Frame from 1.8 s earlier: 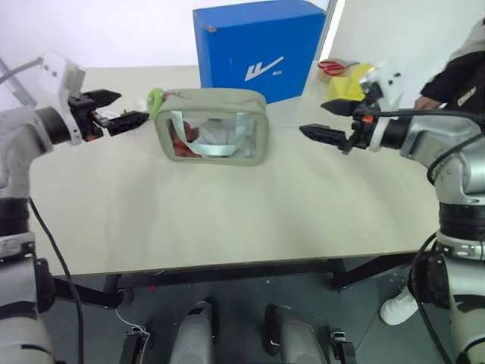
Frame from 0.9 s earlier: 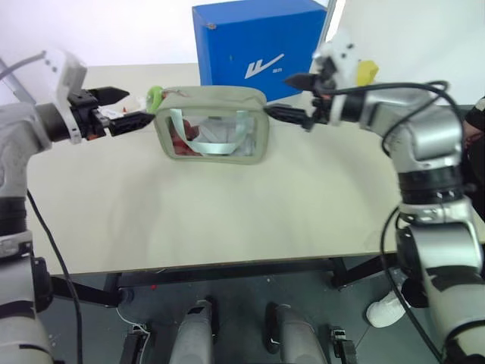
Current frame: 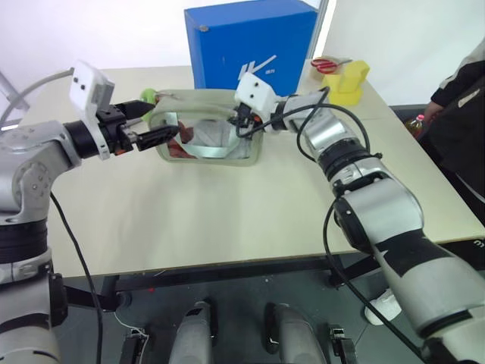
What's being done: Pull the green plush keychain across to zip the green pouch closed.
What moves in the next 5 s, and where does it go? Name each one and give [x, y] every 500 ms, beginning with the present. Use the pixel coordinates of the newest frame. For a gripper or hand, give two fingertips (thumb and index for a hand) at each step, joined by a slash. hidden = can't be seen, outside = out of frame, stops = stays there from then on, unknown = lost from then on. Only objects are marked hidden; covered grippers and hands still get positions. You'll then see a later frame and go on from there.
green pouch with clear window: [206, 127] [207, 125] [204, 145] [201, 161] stops
green plush keychain: [149, 104] [149, 93] [141, 122] [136, 145] [136, 142] [136, 141] [136, 142] [134, 134] [149, 132] [167, 133] [180, 133]
left gripper: [155, 105]/[180, 129] [122, 99]/[150, 120] [122, 99]/[150, 120] [120, 100]/[148, 121] [88, 117]/[114, 138] [97, 124]/[122, 144] [115, 130]/[138, 147] [126, 130]/[135, 139] [148, 130]/[148, 133] [152, 122]/[159, 134] [126, 104]/[145, 126]
right gripper: [230, 116]/[227, 121] [239, 108]/[231, 119] [237, 131]/[230, 142] [233, 146]/[227, 165] [244, 142]/[241, 165] [246, 149]/[243, 166] [246, 157]/[242, 166] [246, 157]/[242, 165] [245, 153]/[241, 161] stops
bystander's hand: [423, 118]/[425, 125] [433, 137]/[439, 146] [427, 129]/[432, 137] [418, 119]/[422, 127] [432, 137]/[439, 146] [427, 131]/[432, 139] [418, 120]/[421, 128] [423, 131]/[428, 139] [432, 141]/[438, 150] [425, 133]/[430, 141] [415, 121]/[420, 129]

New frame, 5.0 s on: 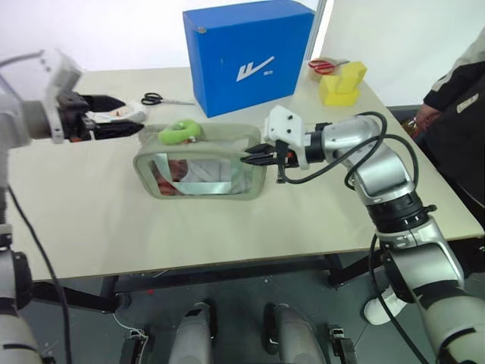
green plush keychain: [180, 133] [182, 128] [183, 126] [185, 127] [186, 126] [202, 115] [209, 111] [215, 116] [221, 122] [225, 127] [226, 129]
left gripper: [126, 104]/[145, 126] [147, 141]/[154, 149] [157, 157]/[159, 160] stops
right gripper: [244, 151]/[239, 159] [245, 150]/[240, 159] [251, 133]/[248, 157] [212, 113]/[209, 148] [183, 118]/[181, 136] [202, 115]/[201, 121] [214, 112]/[213, 117] [224, 112]/[223, 125] [235, 111]/[234, 134] [242, 113]/[242, 142] [234, 114]/[231, 135]
bystander's hand: [415, 121]/[420, 129] [429, 137]/[435, 145] [424, 130]/[428, 138] [419, 128]/[424, 136] [429, 140]/[436, 148] [429, 136]/[435, 144] [423, 127]/[429, 135] [421, 127]/[427, 135] [419, 129]/[424, 137] [417, 130]/[421, 137] [422, 133]/[427, 141]

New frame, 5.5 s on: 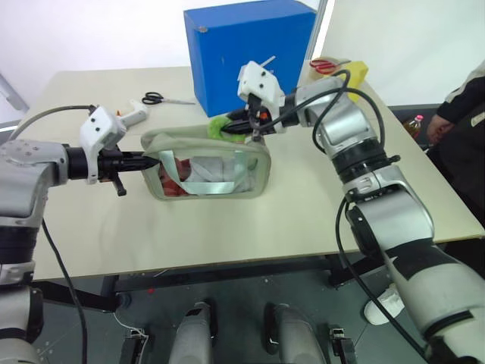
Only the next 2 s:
green plush keychain: [227, 130] [277, 132] [312, 145] [294, 168] [283, 180]
right gripper: [226, 116]/[220, 129] [278, 120]/[272, 128] [315, 135]/[310, 141] [293, 159]/[289, 165] [283, 168]/[278, 176]
bystander's hand: [427, 136]/[433, 144] outside outside outside [424, 125]/[430, 133]

